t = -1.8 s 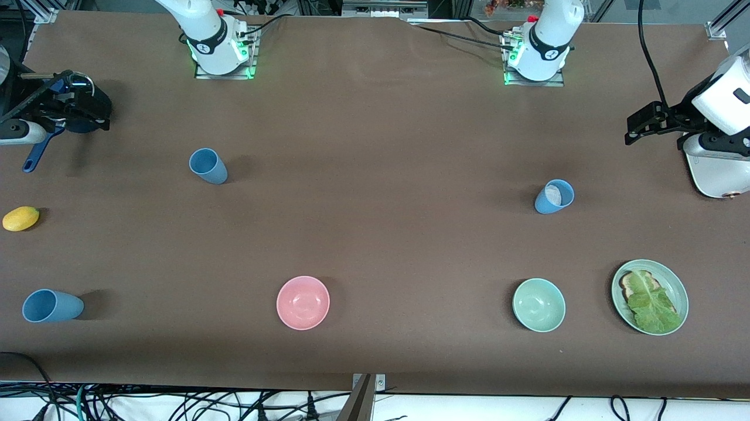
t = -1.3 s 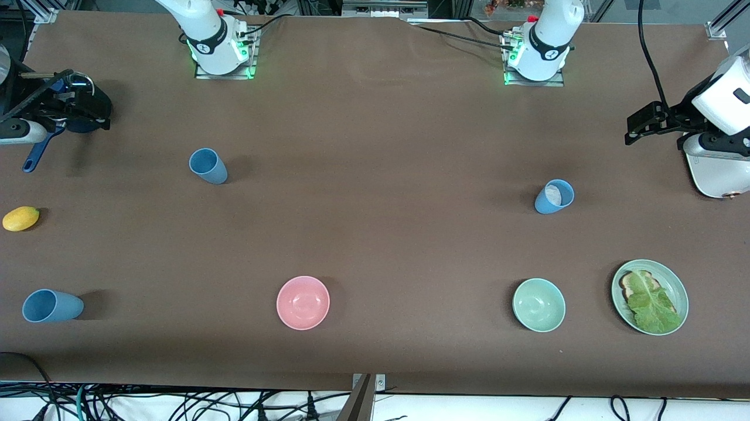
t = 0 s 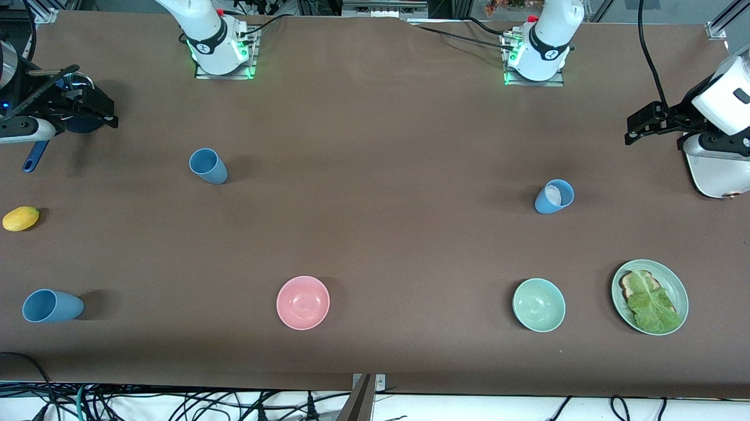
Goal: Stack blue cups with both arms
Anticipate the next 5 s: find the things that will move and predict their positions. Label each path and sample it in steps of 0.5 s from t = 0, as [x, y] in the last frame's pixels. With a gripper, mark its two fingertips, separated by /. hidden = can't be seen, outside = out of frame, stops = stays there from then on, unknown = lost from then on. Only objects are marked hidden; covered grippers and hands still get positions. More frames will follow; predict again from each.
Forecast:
robot's left gripper: [628, 139]/[677, 144] [628, 139]/[677, 144] [628, 139]/[677, 144] [624, 146]/[672, 150] [619, 170]/[666, 174] [609, 185]/[653, 189] [592, 198]/[633, 201] [577, 203]/[615, 206] [571, 204]/[607, 207] [569, 205]/[603, 207] [566, 201]/[600, 204]

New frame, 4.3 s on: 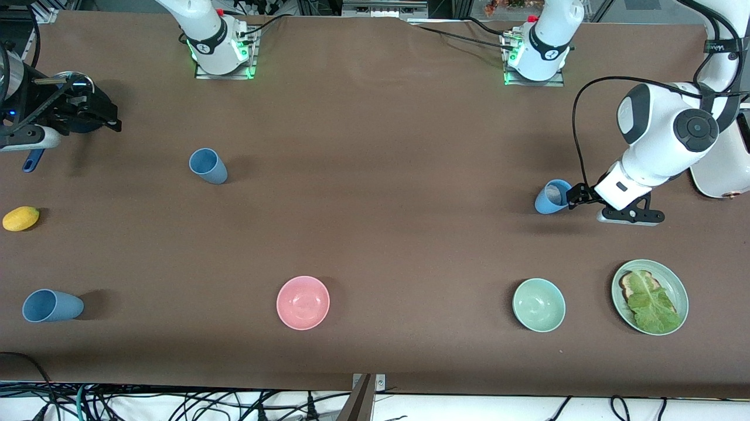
blue cup with pale interior: [554, 196] [554, 196] [554, 196] [554, 197] [555, 197] [558, 197] [565, 196] [571, 196] [551, 191] [514, 179] [471, 164]
robot's left gripper: [572, 204]/[608, 207] [564, 202]/[597, 204] [563, 199]/[596, 203] [560, 197]/[592, 200] [562, 197]/[584, 200] [571, 200]/[574, 200] [573, 201]/[575, 202] [588, 199]/[590, 199] [569, 192]/[572, 192] [533, 177]/[535, 177] [486, 159]/[488, 158]

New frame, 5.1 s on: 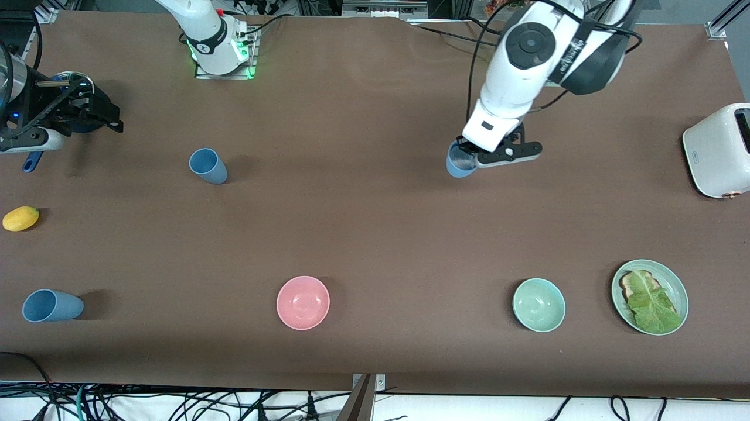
blue cup with pale interior: [462, 160] [431, 155] [414, 162] [408, 172] [408, 185] stops
robot's left gripper: [477, 155]/[480, 154] [443, 144]/[445, 143] [428, 156]/[430, 156] [420, 166]/[422, 165] [420, 179]/[422, 179] [418, 181]/[419, 180] [414, 185]/[425, 180] [405, 190]/[431, 177] [418, 189]/[445, 174] [426, 173]/[457, 156] [461, 175]/[496, 160]
robot's right gripper: [72, 131]/[119, 128] [73, 132]/[120, 129] [75, 134]/[122, 131] [78, 137]/[124, 133] [80, 140]/[126, 137] [94, 161]/[138, 158] [118, 178]/[158, 175] [148, 179]/[183, 177] [159, 158]/[192, 156] [160, 158]/[192, 157] [169, 163]/[196, 162]

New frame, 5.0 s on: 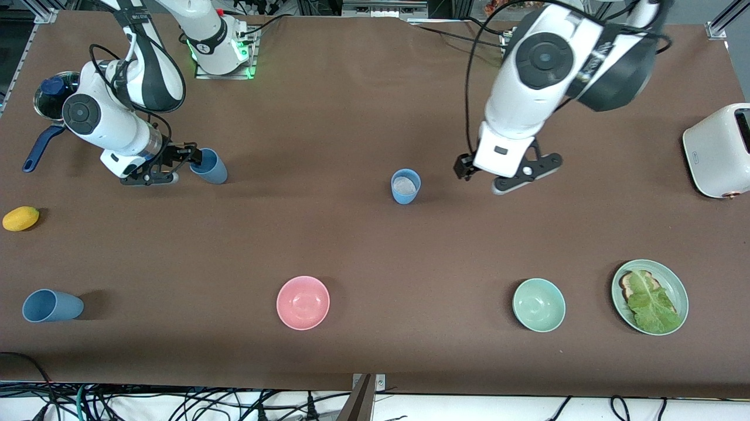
blue cup: [207, 166] [207, 166] [207, 167] [205, 171] [224, 178] [285, 179] [356, 162] [378, 155] [399, 149] [403, 165] [407, 181]
robot's left gripper: [465, 175]/[499, 160] [512, 171]/[551, 160] [571, 171]/[614, 166] [601, 173]/[644, 171] [611, 171]/[655, 171] [621, 156]/[667, 156] [615, 160]/[660, 160] [613, 158]/[658, 157] [605, 165]/[648, 164] stops
robot's right gripper: [170, 164]/[196, 162] [178, 166]/[195, 165] [186, 165]/[193, 165] [190, 169]/[191, 169] [206, 176]/[207, 176] [268, 176]/[270, 175] [335, 161]/[337, 160] [367, 140]/[369, 140] [382, 143]/[383, 143] [381, 172]/[382, 172] [389, 180]/[391, 180]

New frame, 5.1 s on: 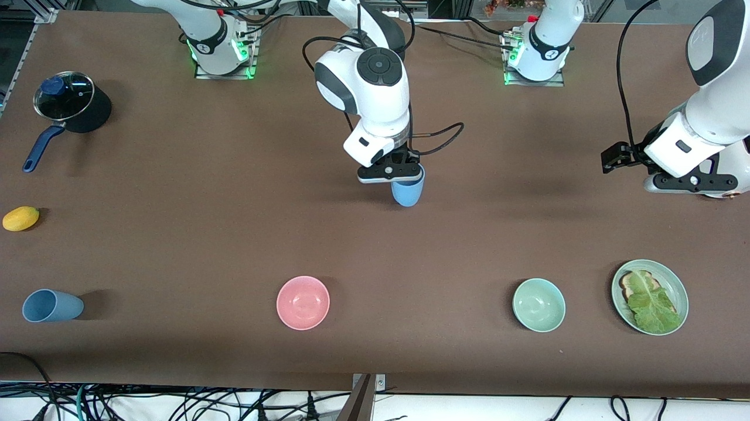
robot's left gripper: [606, 167]/[648, 168] [607, 166]/[649, 169] [614, 165]/[656, 169] [626, 160]/[671, 163] [639, 153]/[685, 156] [645, 149]/[693, 152] stops
robot's right gripper: [391, 179]/[392, 179] [390, 179]/[391, 179] [389, 179]/[391, 179] [389, 178]/[391, 178] [385, 171]/[387, 171] [388, 168]/[390, 168] [390, 169]/[391, 169] [384, 171]/[400, 170] [338, 177]/[377, 176] [232, 176]/[275, 174] [217, 176]/[260, 176]

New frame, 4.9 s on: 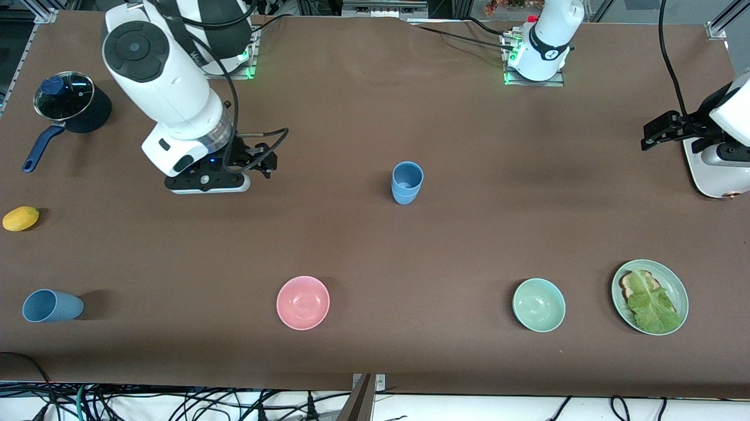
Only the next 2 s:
robot's right gripper: [221, 176]/[264, 176] [130, 148]/[175, 151] [73, 127]/[120, 131] [84, 141]/[129, 145] [84, 145]/[130, 148]

